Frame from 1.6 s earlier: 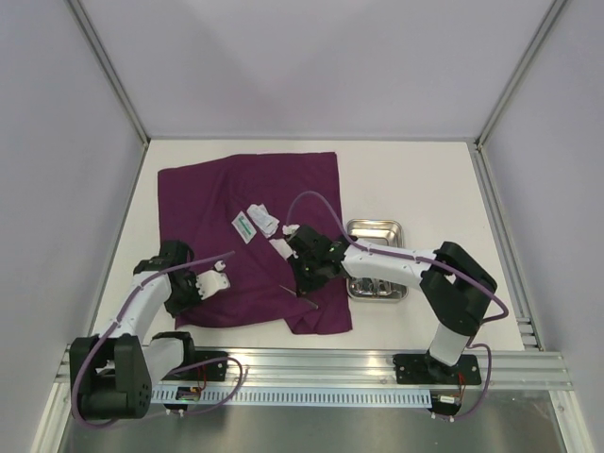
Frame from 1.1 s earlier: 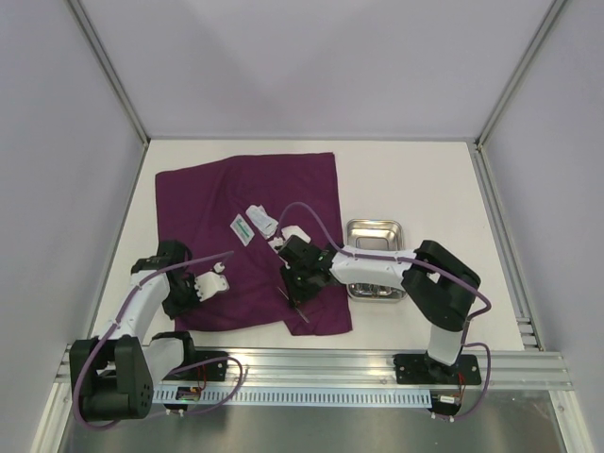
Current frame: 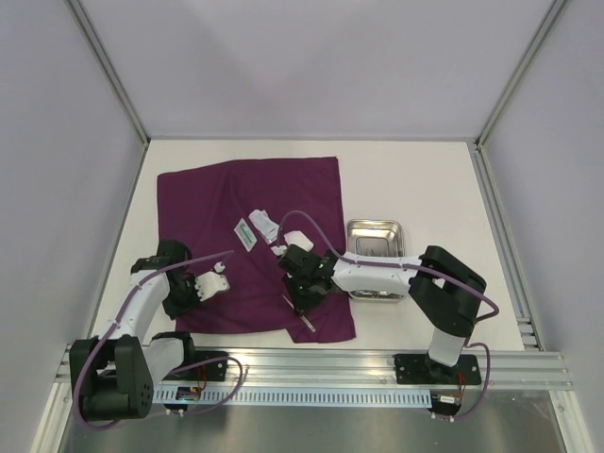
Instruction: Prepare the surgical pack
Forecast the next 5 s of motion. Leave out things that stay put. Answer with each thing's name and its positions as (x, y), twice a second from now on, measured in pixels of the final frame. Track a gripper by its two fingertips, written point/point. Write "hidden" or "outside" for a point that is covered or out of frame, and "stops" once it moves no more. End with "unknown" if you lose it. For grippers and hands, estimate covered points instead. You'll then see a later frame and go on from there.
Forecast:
purple cloth: (251, 246) (251, 247) (252, 248) (252, 249) (252, 249) (251, 248) (249, 250) (244, 254) (240, 258) stops
metal tweezers: (299, 313) (299, 314) (299, 314) (299, 314) (301, 315) (302, 315) (304, 313) (334, 294) (376, 272) stops
large white gauze pad: (284, 256) (284, 256) (284, 256) (284, 257) (284, 257) (283, 257) (280, 259) (276, 262) stops
green-striped suture packet: (245, 235) (246, 235) (247, 235) (247, 235) (246, 235) (244, 235) (237, 238) (227, 243) (220, 245) stops
robot's left gripper: (180, 314)/(180, 314) (196, 266)/(204, 289) (228, 277)/(235, 293) (231, 281)/(231, 281) (229, 278)/(229, 278) (229, 277)/(229, 277) (212, 279)/(212, 279) (188, 286)/(188, 286) (180, 283)/(185, 290) (184, 279)/(189, 286) (185, 263)/(194, 271)
robot's right gripper: (298, 313)/(300, 312) (298, 315)/(301, 313) (296, 315)/(301, 313) (299, 314)/(301, 313) (306, 317)/(308, 316) (306, 315)/(308, 314) (304, 322)/(305, 321) (331, 273)/(332, 273) (372, 265)/(374, 265) (378, 268)/(380, 269) (381, 252)/(395, 255)

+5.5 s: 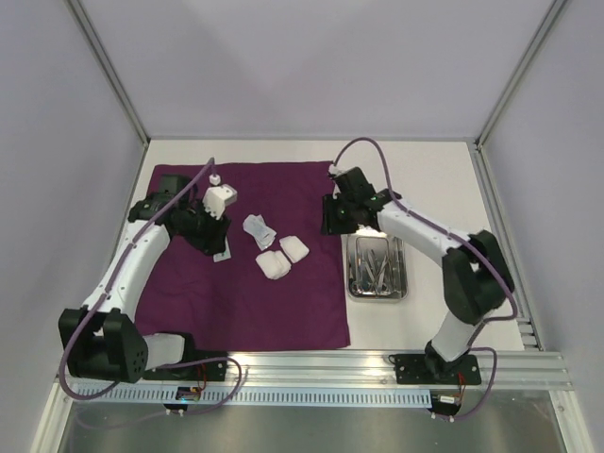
small white gauze pad: (293, 248) (293, 248) (292, 249) (293, 235) (277, 248) (271, 260) (272, 261) (273, 261) (274, 261) stops
robot's left gripper: (214, 240)/(226, 250) (247, 261)/(257, 270) (251, 265)/(260, 273) (251, 264)/(259, 272) (231, 254)/(241, 263) (221, 255)/(231, 263) stops
robot's right gripper: (323, 233)/(332, 232) (301, 243)/(310, 242) (291, 247)/(299, 247) (295, 238)/(296, 238) (276, 251)/(277, 250) (271, 258)/(275, 258) (270, 259)/(281, 257) (269, 264)/(271, 263) (266, 257)/(267, 256) (273, 260)/(278, 259) (277, 262)/(292, 259)

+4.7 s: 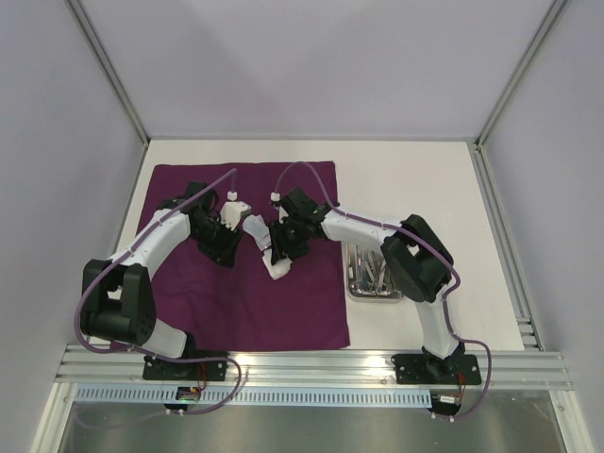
small white gauze pad: (277, 262) (278, 263) (279, 263) (279, 263) (279, 264) (276, 264) (275, 265) (279, 263) (326, 248) (363, 236) (361, 238)
large white gauze pad: (277, 264) (279, 264) (280, 264) (280, 264) (280, 264) (276, 265) (275, 265) (279, 264) (326, 249) (363, 237) (361, 238)
robot's right gripper: (273, 262)/(285, 260) (276, 262)/(291, 258) (275, 262)/(294, 259) (278, 254)/(297, 252) (281, 259)/(292, 258) (272, 261)/(287, 260) (273, 264)/(277, 263) (279, 262)/(282, 262) (314, 231)/(318, 231) (364, 233)/(367, 234) (357, 235)/(360, 236)

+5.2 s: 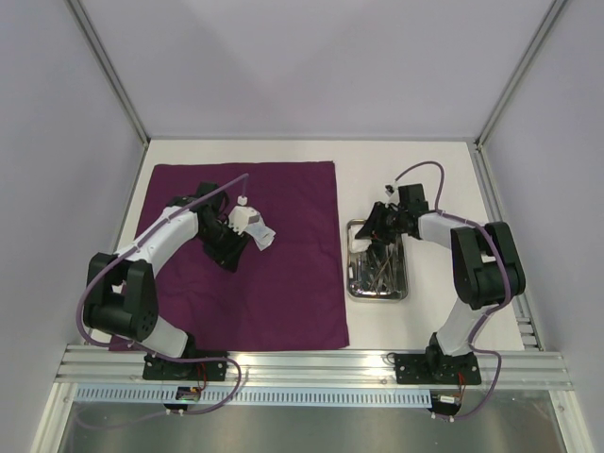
robot's left gripper: (226, 262)/(236, 270) (227, 260)/(237, 269) (227, 261)/(237, 269) (227, 261)/(237, 269) (227, 261)/(237, 269) (219, 250)/(232, 259) (211, 240)/(227, 248) (206, 247)/(221, 254) (207, 249)/(222, 255) stops
robot's right gripper: (357, 236)/(363, 239) (359, 236)/(376, 241) (368, 233)/(382, 236) (382, 240)/(382, 240) (372, 239)/(372, 239) (378, 236)/(388, 235) (371, 219)/(385, 217) (267, 207)/(284, 203) (263, 223)/(268, 223) (261, 226)/(268, 226) (256, 228)/(265, 227)

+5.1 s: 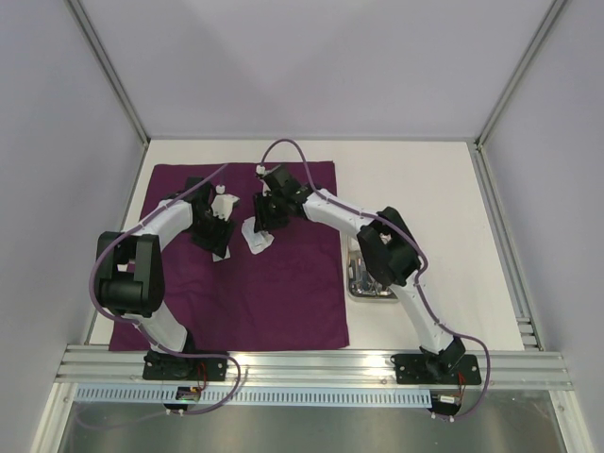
white bandage packet: (256, 235) (251, 240) (247, 244) (245, 244) (244, 244) (253, 240) (314, 229) (390, 247) (392, 249) (383, 251) (381, 249)
white bandage packet: (260, 233) (255, 236) (251, 239) stops
robot's right gripper: (257, 230)/(265, 228) (257, 233)/(263, 232) (250, 239)/(257, 237) (249, 240)/(253, 239) (250, 241)/(250, 241) (251, 234)/(251, 234) (324, 220)/(324, 220) (398, 238)/(398, 238) (390, 241)/(390, 241) (370, 249)/(378, 245) (344, 229)/(359, 226)

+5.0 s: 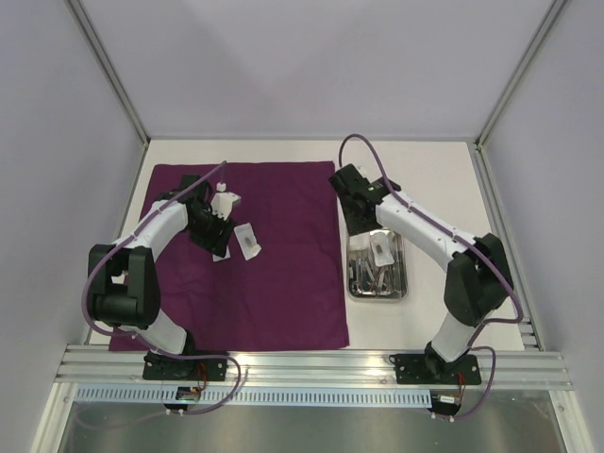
white bandage packet: (247, 241) (247, 241) (247, 241) (262, 229) (286, 217) (361, 242) (378, 252) (376, 255) (376, 255) hidden hidden
robot's left gripper: (211, 247)/(225, 255) (206, 247)/(221, 254) (204, 251)/(218, 258) (205, 251)/(219, 257) (203, 248)/(218, 255) (205, 251)/(219, 258) (205, 252)/(219, 259) (211, 239)/(222, 243) (198, 248)/(207, 250) stops
robot's right gripper: (357, 232)/(370, 229) (266, 226)/(278, 225) (249, 230)/(257, 231) (250, 235)/(250, 235) (291, 202)/(291, 202) (377, 235)/(377, 235) (382, 244)/(385, 246) (364, 219)/(376, 223) (246, 217)/(256, 218) (228, 233)/(235, 234) (223, 235)/(230, 236)

